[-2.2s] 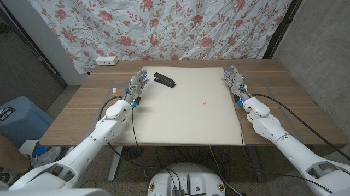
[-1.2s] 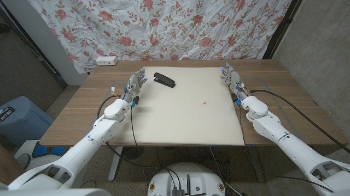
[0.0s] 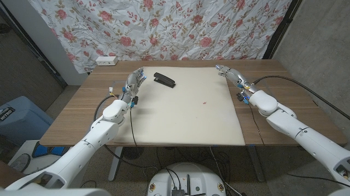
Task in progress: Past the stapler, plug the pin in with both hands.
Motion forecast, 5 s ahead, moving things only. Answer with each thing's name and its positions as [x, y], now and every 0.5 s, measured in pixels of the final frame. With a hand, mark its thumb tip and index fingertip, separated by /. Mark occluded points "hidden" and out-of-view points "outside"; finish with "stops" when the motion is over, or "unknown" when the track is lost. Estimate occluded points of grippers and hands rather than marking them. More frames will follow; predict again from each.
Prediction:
left robot hand: [146, 77]/[142, 68] [145, 79]/[141, 69] [145, 80]/[141, 70] [145, 81]/[141, 71] [145, 81]/[142, 71] [145, 82]/[142, 72] stops
right robot hand: [218, 73]/[216, 66] [213, 76]/[213, 69] [209, 80]/[209, 72] [205, 86]/[204, 77] [205, 91]/[202, 81] [207, 95]/[202, 85] [207, 99]/[202, 89] [206, 101]/[202, 92] [206, 103]/[201, 94] [207, 105]/[201, 97] [207, 106]/[202, 99]

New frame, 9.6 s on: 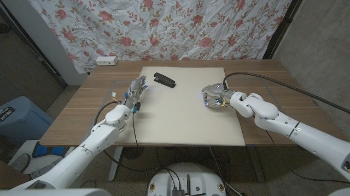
small red pin: [206, 104] [206, 102] [206, 99] [206, 96] [206, 94] [206, 92] [206, 91] stops
left robot hand: [147, 85]/[145, 76] [148, 85]/[147, 75] [151, 83]/[150, 73] [156, 82]/[157, 73] [164, 80]/[165, 75] [173, 82]/[173, 77] [181, 85]/[180, 80] [186, 91]/[185, 85] [191, 96]/[190, 90] [194, 101]/[192, 95] [194, 104]/[193, 98]
right robot hand: [206, 105]/[206, 104] [206, 102]/[206, 101] [206, 100]/[206, 98] [206, 97]/[206, 95] [205, 95]/[206, 93] [205, 93]/[206, 91] [205, 91]/[206, 90] stops

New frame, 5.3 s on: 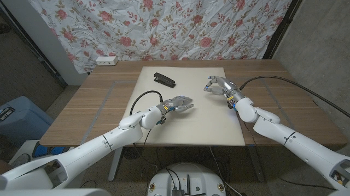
small red pin: [205, 89] [204, 91] [203, 92] [203, 93] [203, 95] [203, 96] [204, 97] [204, 98] stops
right robot hand: [204, 90]/[206, 88] [203, 91]/[205, 90] [203, 93]/[204, 91] [202, 94]/[204, 92] [203, 95]/[204, 94] [203, 96]/[204, 95] [203, 98]/[204, 96] [204, 99]/[205, 97] stops

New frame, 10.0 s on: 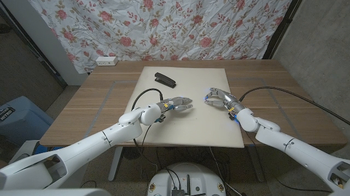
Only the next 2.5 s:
left robot hand: [192, 106]/[192, 101] [192, 106]/[192, 101] [192, 105]/[192, 101] [192, 104]/[191, 100] [191, 100]/[190, 96] [189, 93]/[188, 89]
right robot hand: [205, 102]/[206, 99] [204, 103]/[205, 97] [203, 103]/[205, 96] [203, 102]/[205, 94] [204, 99]/[205, 91] [205, 96]/[207, 86]

